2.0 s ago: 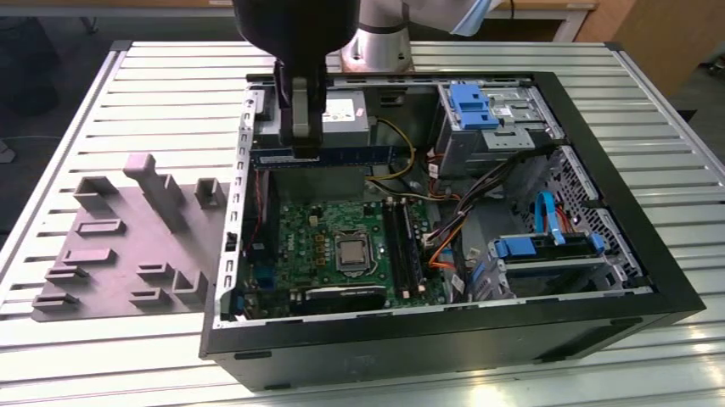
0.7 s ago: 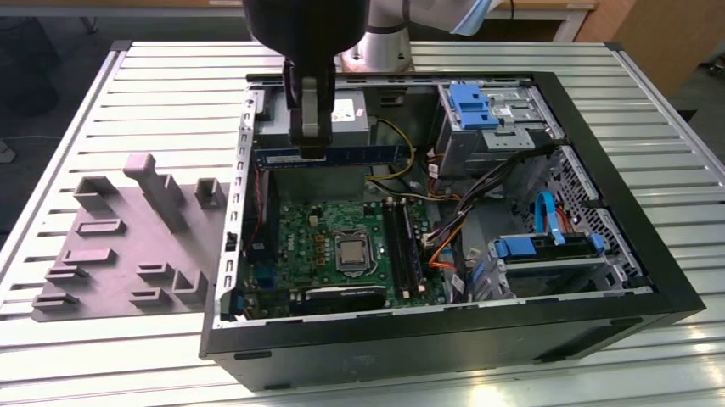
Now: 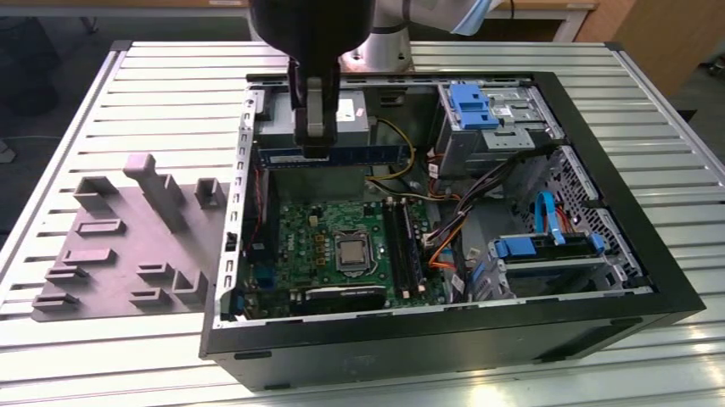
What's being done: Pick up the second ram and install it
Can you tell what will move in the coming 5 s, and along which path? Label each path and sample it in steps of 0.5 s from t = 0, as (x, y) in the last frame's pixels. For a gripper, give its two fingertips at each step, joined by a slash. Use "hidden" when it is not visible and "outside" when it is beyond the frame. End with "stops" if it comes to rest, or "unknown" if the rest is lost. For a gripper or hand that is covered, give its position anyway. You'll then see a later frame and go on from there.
blue RAM stick: (332, 156) (334, 156) (336, 156) (339, 156) (341, 156) (343, 156) (346, 156) (349, 156) (351, 156) stops
gripper: (315, 155)/(315, 156) (318, 155)/(318, 156) (320, 154)/(320, 156) (323, 154)/(323, 155) (325, 154)/(325, 155) (328, 154)/(328, 155) (330, 154)/(330, 155) (332, 154)/(333, 155) (335, 154)/(335, 155) stops

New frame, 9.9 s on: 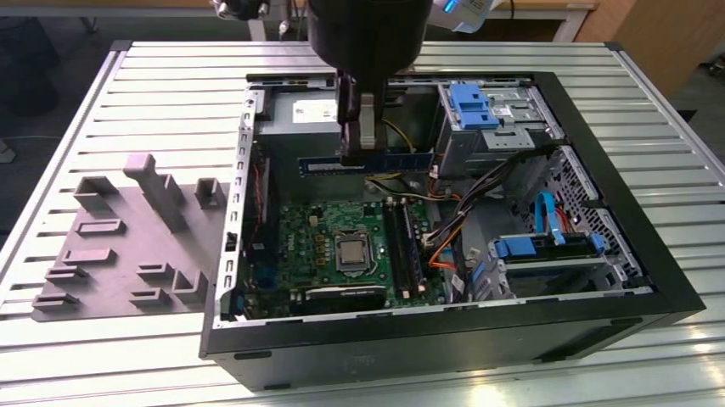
blue RAM stick: (367, 164) (368, 165) (368, 166) (369, 167) (370, 168) (370, 170) (371, 172) (372, 174) stops
gripper: (351, 162)/(352, 163) (352, 163)/(352, 164) (352, 163)/(353, 165) (353, 164)/(353, 165) (355, 165)/(355, 166) (355, 166)/(356, 167) (358, 171)/(358, 172) stops

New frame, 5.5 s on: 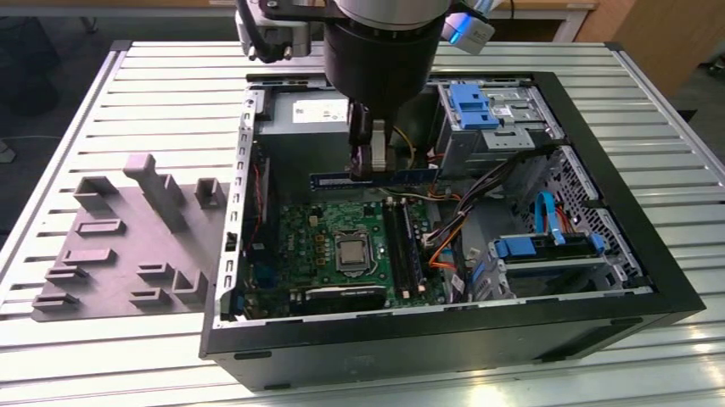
blue RAM stick: (374, 179) (374, 181) (374, 184) (374, 187) (374, 188) (374, 190) (374, 192) stops
gripper: (360, 177)/(360, 178) (361, 180)/(361, 181) (361, 182)/(361, 183) (361, 184)/(361, 185) (361, 186)/(362, 187) (362, 188)/(362, 189) (362, 190)/(362, 191) stops

